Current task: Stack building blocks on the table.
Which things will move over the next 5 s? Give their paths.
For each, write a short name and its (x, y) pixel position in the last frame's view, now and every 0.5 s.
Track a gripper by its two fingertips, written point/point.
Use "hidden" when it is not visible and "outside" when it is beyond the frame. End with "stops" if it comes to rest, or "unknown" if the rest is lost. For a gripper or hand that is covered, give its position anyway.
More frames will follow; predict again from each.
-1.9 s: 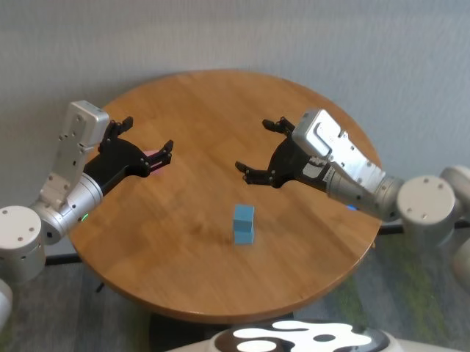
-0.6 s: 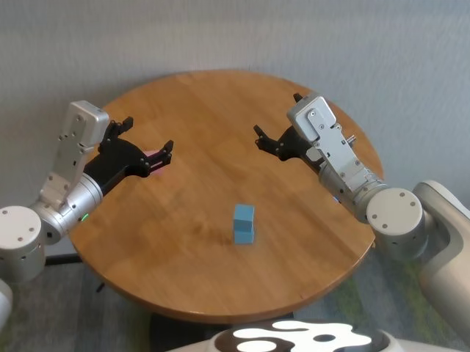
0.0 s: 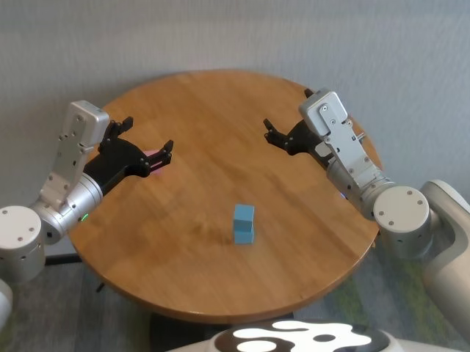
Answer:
left gripper: (131, 118)/(171, 142) (131, 118)/(171, 142) (129, 123)/(169, 142) (127, 127)/(166, 143) (130, 132)/(170, 145) (131, 135)/(172, 147) (130, 143)/(170, 154) (130, 146)/(170, 156) (130, 149)/(170, 158) (131, 149)/(171, 158) (134, 149)/(168, 157)

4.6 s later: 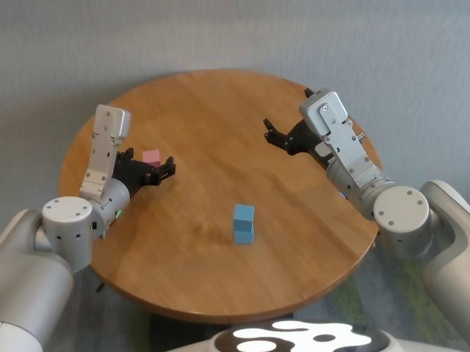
pink cube block: (153, 161) (152, 160) (152, 160) (152, 158) (152, 158) (152, 158) (166, 158) (189, 159) (209, 161) (220, 169) (231, 177)
left gripper: (131, 149)/(171, 158) (135, 149)/(167, 157) (138, 150)/(163, 155) (141, 150)/(160, 155) (141, 150)/(160, 155) (141, 150)/(161, 155) (156, 149)/(174, 156) (179, 149)/(196, 159) (200, 150)/(216, 162) (211, 157)/(227, 171) (223, 164)/(237, 180)

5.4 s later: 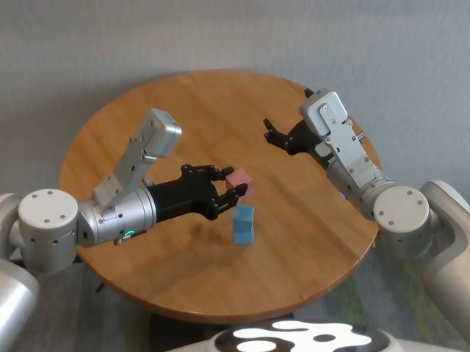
pink cube block: (239, 183) (241, 188) (242, 190) (245, 196) (244, 200) (244, 204) stops
left gripper: (232, 169)/(246, 187) (234, 174)/(247, 191) (235, 176)/(248, 193) (237, 181)/(250, 198) (237, 185)/(250, 202) (237, 189)/(250, 207) (237, 191)/(250, 208) (237, 191)/(250, 208) (235, 189)/(252, 210) (228, 182)/(250, 207) (205, 158)/(235, 183)

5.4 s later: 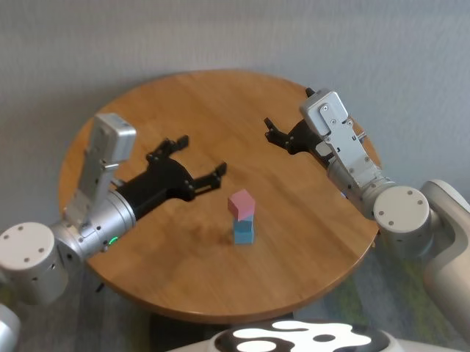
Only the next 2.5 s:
left gripper: (187, 138)/(224, 165) (145, 118)/(190, 137) (130, 121)/(177, 137) (124, 117)/(172, 133) stops
right gripper: (266, 119)/(308, 89) (237, 110)/(281, 78) (231, 110)/(277, 79) stops

